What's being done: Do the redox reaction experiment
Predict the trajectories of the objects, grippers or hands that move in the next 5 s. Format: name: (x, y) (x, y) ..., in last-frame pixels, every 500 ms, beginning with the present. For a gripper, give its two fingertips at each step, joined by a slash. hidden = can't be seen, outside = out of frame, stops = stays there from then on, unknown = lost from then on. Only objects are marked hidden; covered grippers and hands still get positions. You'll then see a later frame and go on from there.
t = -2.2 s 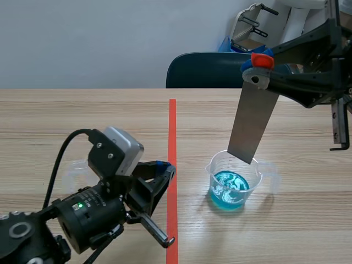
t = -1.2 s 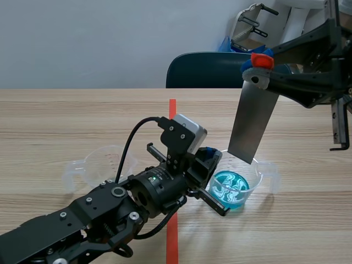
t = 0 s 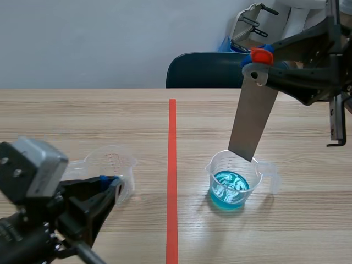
robot's left gripper: (113, 176)/(113, 176) (13, 196)/(13, 196) outside outside/(16, 191) stops
robot's right gripper: (249, 64)/(249, 63) (249, 60)/(249, 59) (249, 58)/(249, 57) stops

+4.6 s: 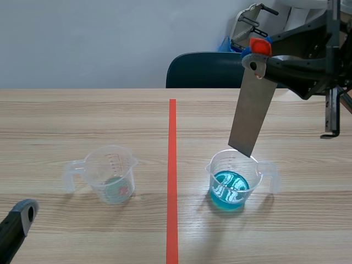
metal strip with red tape tab: (253, 101) (253, 101) (252, 101) (238, 101) (204, 85) (160, 80) (114, 89) (76, 97) stops
robot's right gripper: (249, 56)/(249, 55) (249, 56)/(249, 55) (249, 56)/(249, 55) (236, 55)/(236, 54) (200, 36)/(200, 35) (137, 32)/(137, 31) (72, 47)/(72, 47) (42, 50)/(42, 49) (45, 53)/(45, 52) (40, 51)/(40, 50) (40, 51)/(40, 50)

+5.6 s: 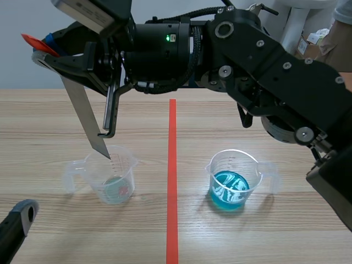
metal strip with red tape tab: (76, 98) (76, 98) (76, 98) (77, 98) (77, 99) (82, 108) (87, 120) (91, 132) (94, 146) (96, 153) (96, 153)
robot's right gripper: (40, 51)/(40, 50) (40, 51)/(40, 50) (40, 51)/(40, 50) (41, 52)/(41, 51) (41, 52)/(41, 51) (42, 52)/(42, 52) (57, 75)/(57, 74) (67, 105)/(67, 104) (70, 128)/(70, 127) (71, 136)/(71, 135) (71, 136)/(71, 135)

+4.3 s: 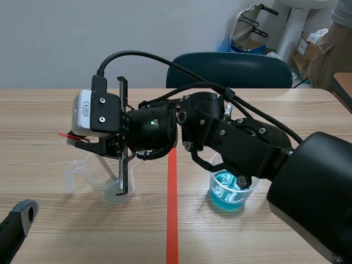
metal strip with red tape tab: (96, 153) (96, 153) (95, 156) (91, 166) (87, 177) stops
robot's right gripper: (71, 135)/(72, 135) (71, 136)/(71, 135) (71, 136)/(71, 135) (68, 165)/(73, 105) stops

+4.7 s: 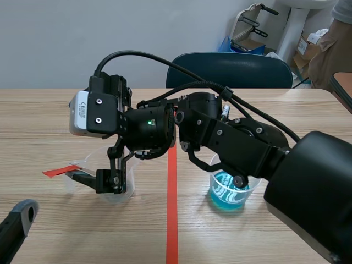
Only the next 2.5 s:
robot's left gripper: outside/(16, 192) outside/(16, 192) outside/(16, 192) outside/(20, 159) outside/(41, 121) (14, 90)/(73, 119)
robot's right gripper: (69, 165)/(74, 105) (69, 165)/(74, 105) (82, 178)/(95, 120) (135, 167)/(155, 107) (202, 151)/(228, 104) (227, 136)/(270, 95)

